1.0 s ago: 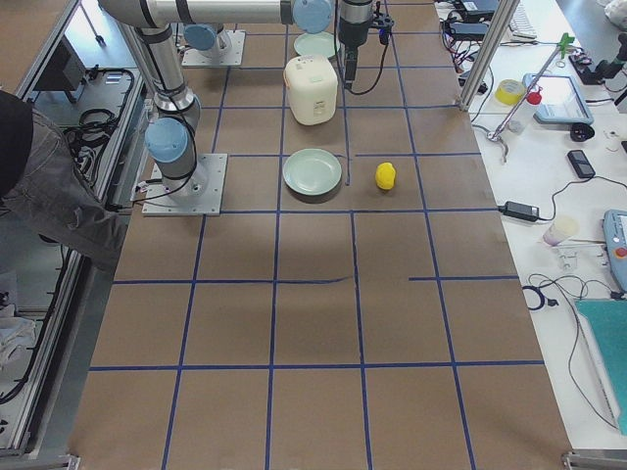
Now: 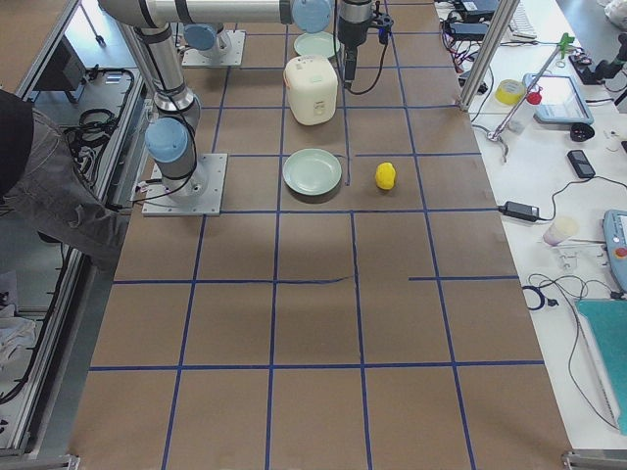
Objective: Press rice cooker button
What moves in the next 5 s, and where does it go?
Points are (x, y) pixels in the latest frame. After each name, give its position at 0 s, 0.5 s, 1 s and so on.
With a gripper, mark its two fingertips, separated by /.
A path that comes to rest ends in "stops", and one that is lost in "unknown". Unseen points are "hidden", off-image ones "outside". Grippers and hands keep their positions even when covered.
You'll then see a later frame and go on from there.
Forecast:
robot gripper: (348, 88)/(348, 85) (347, 86)/(347, 83) (345, 82)/(345, 79) (342, 74)/(342, 71) (335, 68)/(335, 65) (325, 64)/(325, 61) (322, 73)/(322, 70) (319, 79)/(319, 76) (319, 80)/(319, 77) (318, 80)/(318, 77) (322, 69)/(322, 66)

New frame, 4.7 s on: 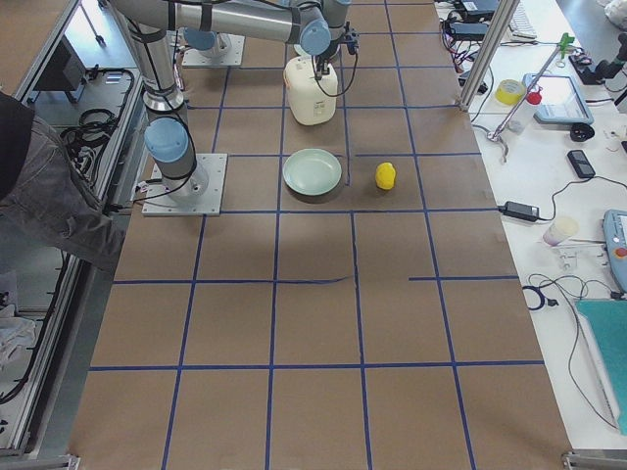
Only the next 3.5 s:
cream rice cooker: (311, 89) (310, 82) (310, 76) (310, 72) stops
robot gripper: (318, 80)/(318, 77) (324, 61)/(324, 59) (329, 43)/(329, 40) (335, 39)/(335, 36) (341, 50)/(341, 47) (343, 60)/(343, 57) (345, 70)/(345, 67) (346, 78)/(346, 75)

